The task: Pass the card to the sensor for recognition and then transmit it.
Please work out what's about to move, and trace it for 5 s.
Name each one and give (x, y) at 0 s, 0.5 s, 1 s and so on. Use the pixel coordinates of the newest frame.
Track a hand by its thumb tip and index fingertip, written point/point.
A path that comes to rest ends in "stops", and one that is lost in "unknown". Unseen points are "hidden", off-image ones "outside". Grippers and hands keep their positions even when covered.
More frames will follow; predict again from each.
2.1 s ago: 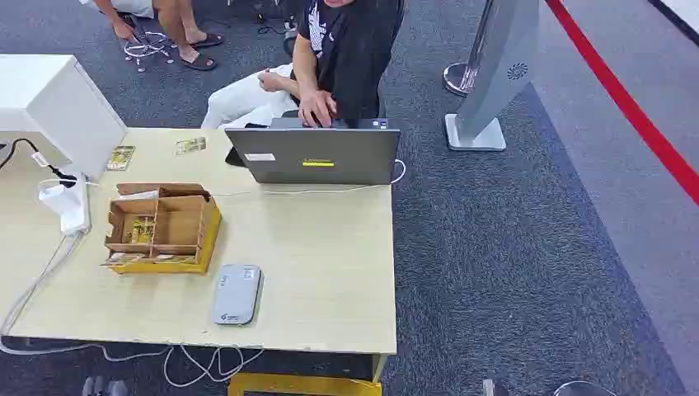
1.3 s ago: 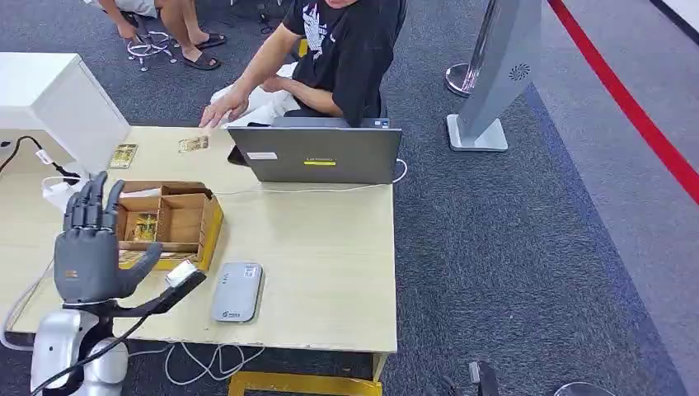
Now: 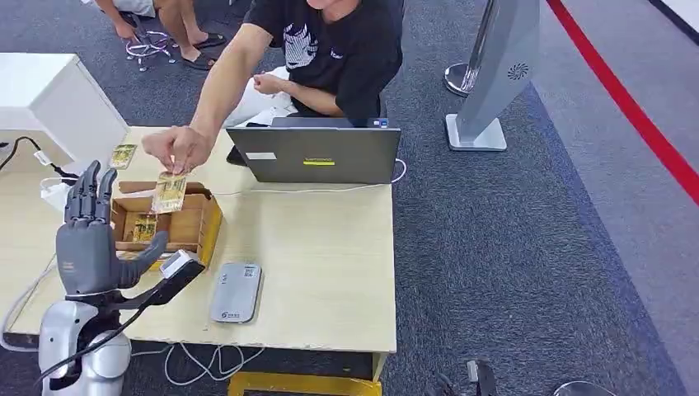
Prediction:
gold card: (169, 193) (178, 197) (169, 194) (219, 232) (214, 289) (219, 285) (222, 218) (197, 153) (207, 137) (217, 121) (222, 127)
grey card reader: (236, 293) (236, 293) (236, 293) (236, 293) (232, 295) (233, 284) (243, 263) stops
left robot hand: (164, 234)/(114, 170) (175, 217)/(155, 149) (163, 199)/(165, 188) (217, 236)/(220, 225) (212, 295)/(214, 281) (219, 291)/(221, 279) (222, 224)/(222, 214) (188, 166)/(178, 152) (179, 167)/(152, 141) (170, 167)/(125, 130) (176, 192)/(141, 144)
right robot hand: (441, 376)/(458, 388) (427, 386)/(440, 375) (426, 385)/(439, 374) (424, 385)/(439, 378) (422, 383)/(436, 371) stops
human hand on the left: (179, 170)/(169, 168) (190, 178)/(181, 176) (181, 184)/(170, 184) (138, 147)/(124, 145) (139, 139)/(120, 137) (145, 135)/(126, 133) (173, 131)/(159, 132) (207, 132)/(198, 137) (207, 125)/(201, 133) (206, 118)/(204, 129) (230, 109)/(225, 118)
human hand on the right: (255, 77)/(257, 85) (257, 75)/(256, 84) (259, 75)/(258, 84) (250, 79)/(251, 88) (250, 89)/(249, 99) (239, 93)/(236, 102) (233, 92)/(231, 101) (233, 84)/(232, 94) stops

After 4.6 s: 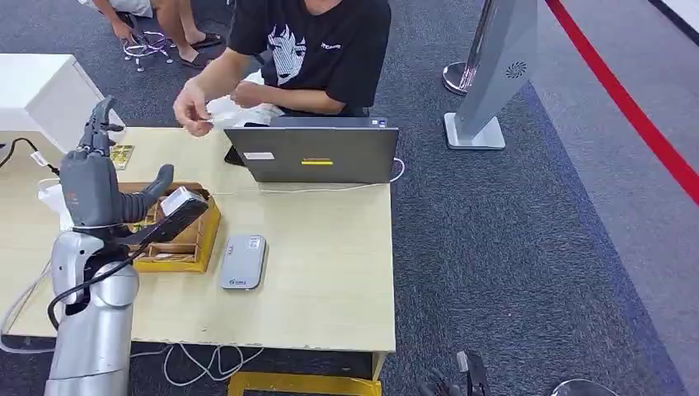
gold card: (218, 118) (223, 130) (227, 141) stops
gold card: hidden hidden hidden hidden (122, 258) (123, 258) (124, 258) (138, 260) stops
left robot hand: (168, 167)/(120, 128) (178, 199)/(146, 148) (187, 230)/(172, 168) (180, 276)/(185, 214) (181, 279)/(188, 220) (175, 286)/(183, 227) (168, 294)/(177, 234) (149, 298)/(153, 239) (139, 297)/(143, 236) (139, 292)/(142, 232) (144, 284)/(143, 226)
human hand on the left: (206, 117)/(204, 128) (236, 108)/(231, 116) (265, 98)/(257, 103) (286, 92)/(280, 98) (242, 92)/(234, 101) (201, 132)/(179, 141) (163, 182)/(124, 190) (172, 182)/(130, 191) stops

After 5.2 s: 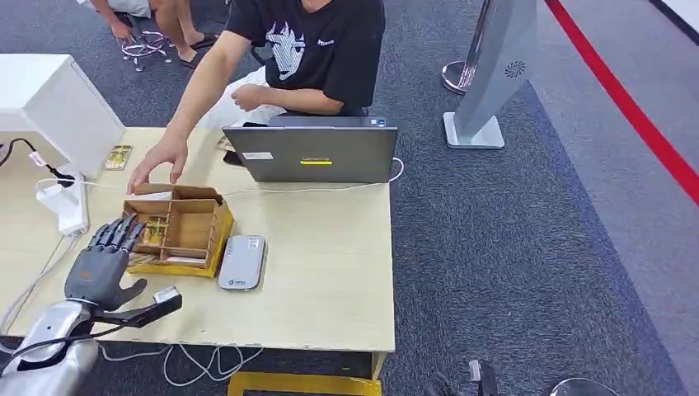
gold card: (138, 260) (138, 260) (138, 260) (138, 260) (138, 260) (138, 257) (133, 255) (123, 190) (80, 145) (112, 139) (226, 125)
left robot hand: (145, 281)/(143, 224) (157, 277)/(157, 218) (151, 275)/(149, 215) (145, 274)/(141, 213) (142, 273)/(140, 214) (139, 260)/(141, 244) (137, 258)/(139, 251) (129, 194)/(130, 186) (89, 148)/(88, 138) (94, 151)/(81, 128) (99, 176)/(44, 114)
human hand on the left: (174, 183)/(133, 191) (174, 183)/(133, 191) (174, 183)/(133, 191) (174, 183)/(133, 191) (174, 183)/(133, 191) (174, 183)/(133, 191) (174, 183)/(133, 191) (171, 175)/(134, 184) (71, 102)/(61, 122) (118, 128)/(103, 129) (215, 124)/(209, 134)

